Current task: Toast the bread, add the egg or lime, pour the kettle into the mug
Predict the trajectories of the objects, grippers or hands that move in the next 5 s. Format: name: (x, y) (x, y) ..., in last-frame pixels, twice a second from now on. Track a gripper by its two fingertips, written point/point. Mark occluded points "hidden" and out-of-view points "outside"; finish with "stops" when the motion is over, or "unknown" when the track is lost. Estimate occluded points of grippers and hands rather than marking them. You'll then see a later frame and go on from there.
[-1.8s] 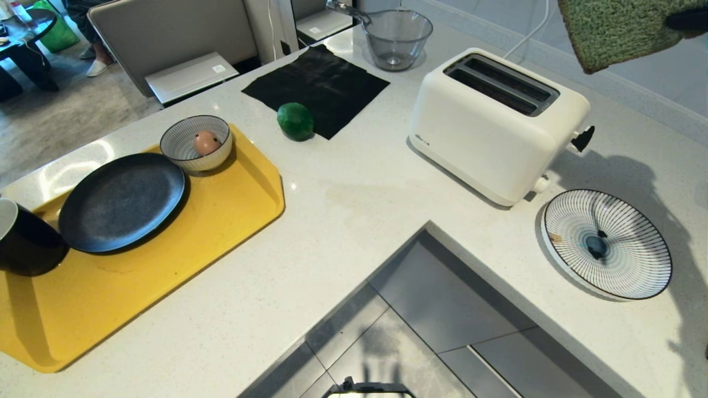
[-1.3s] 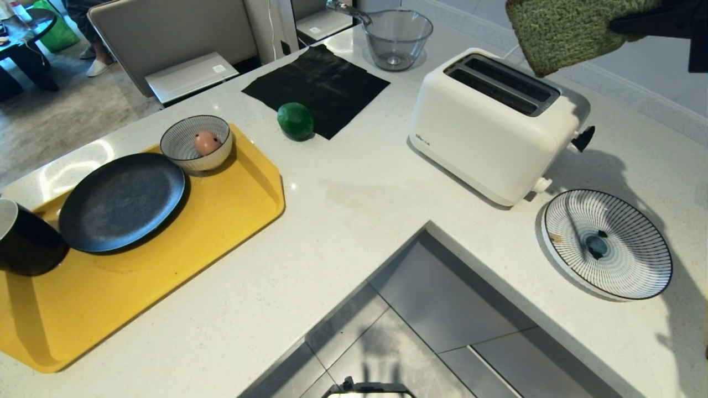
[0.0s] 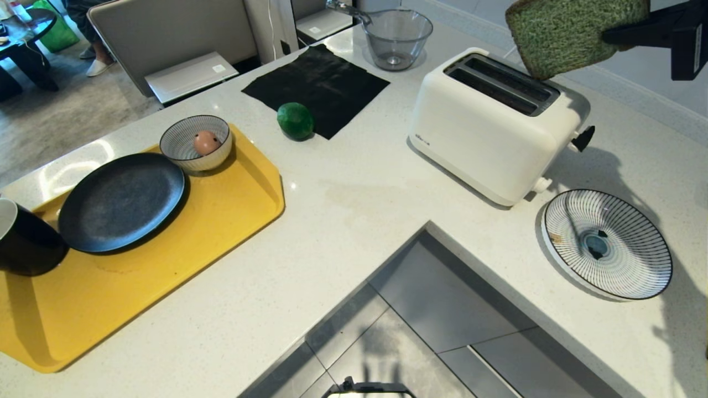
green bread slice: (575, 28) (573, 34) (570, 39) (571, 40) (572, 42) (566, 46) (560, 48) (559, 48) (556, 49) (548, 53) (535, 58)
robot's right gripper: (596, 32)/(598, 29) (594, 39)/(596, 36) (590, 48)/(592, 46) (591, 50)/(593, 48) (596, 47)/(598, 45) (582, 63)/(584, 61) (580, 57)/(582, 55) (578, 59)/(580, 57) (576, 60)/(578, 58) (568, 63)/(570, 60) (564, 67)/(566, 65)

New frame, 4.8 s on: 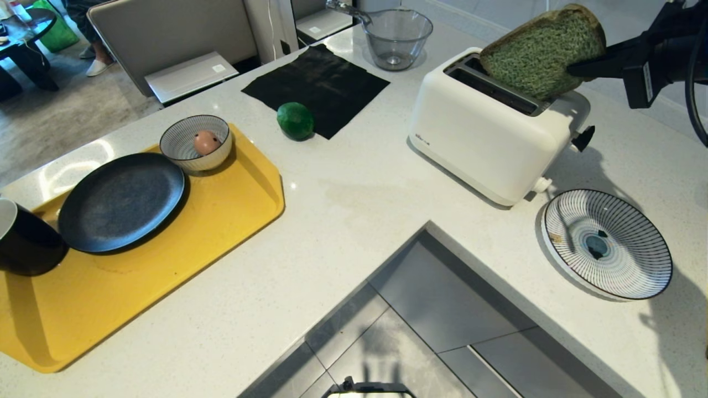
green bread slice: (541, 56) (527, 61) (513, 66) (513, 66) (513, 66) (513, 66) (513, 66) (513, 66) (510, 74) (506, 84) (504, 89)
black toaster lever: (583, 138) (583, 138) (583, 138) (583, 138) (583, 138) (583, 138) (583, 138) (582, 139) (574, 146) (565, 156) (557, 164)
robot's right gripper: (562, 65)/(564, 62) (556, 74)/(569, 58) (541, 85)/(571, 47) (553, 77)/(594, 43) (594, 59)/(626, 53) (605, 97)/(605, 97) (598, 116)/(598, 116) (576, 125)/(577, 125) (565, 132)/(566, 132) (559, 146)/(560, 146) (550, 158)/(551, 158)

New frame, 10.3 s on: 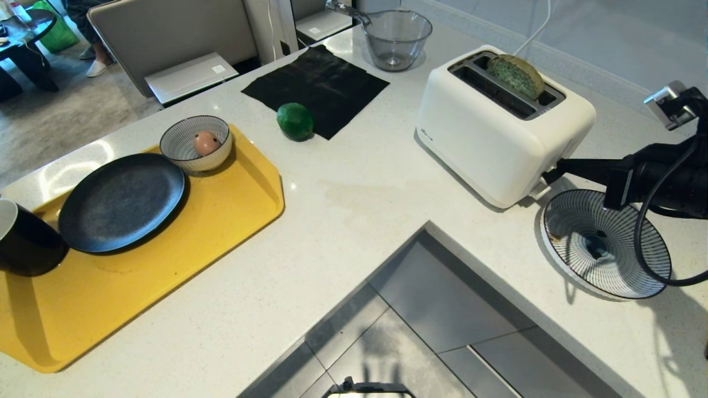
green bread slice: (510, 90) (513, 84) (518, 73) (521, 66) stops
black toaster lever: (552, 174) (557, 167) (568, 155) (577, 148) stops
robot's right gripper: (548, 166)/(549, 166) (550, 157)/(551, 157) (568, 133)/(569, 132) (648, 103)/(649, 103) outside outside outside outside outside outside outside

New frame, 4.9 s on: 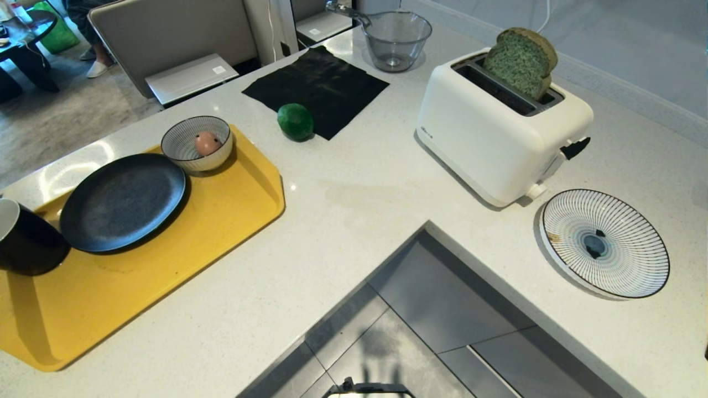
green bread slice: (519, 67) (519, 67) (519, 67) (519, 67) (519, 67) (519, 67) (519, 67) (502, 47) (544, 52) (601, 64) (658, 77)
white toaster: (503, 125) (503, 125) (503, 125) (503, 125) (503, 125) (503, 125) (503, 125) (488, 104) (523, 109) (571, 120) (620, 131)
black toaster lever: (575, 148) (575, 148) (575, 148) (575, 148) (575, 148) (575, 148) (575, 148) (552, 118) (590, 125) (644, 143) (697, 161)

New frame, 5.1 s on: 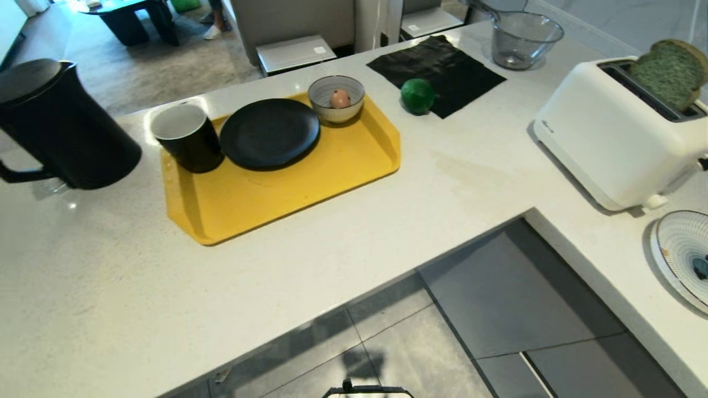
green bread slice: (666, 78) hidden hidden hidden hidden hidden hidden hidden hidden hidden (639, 85)
white toaster: (626, 133) (676, 155) (706, 168) (706, 168) (706, 168) (706, 168) (706, 171) (707, 191) (707, 200) (677, 182) (613, 144)
black toaster lever: (705, 164) hidden hidden hidden hidden hidden hidden hidden hidden hidden (692, 172)

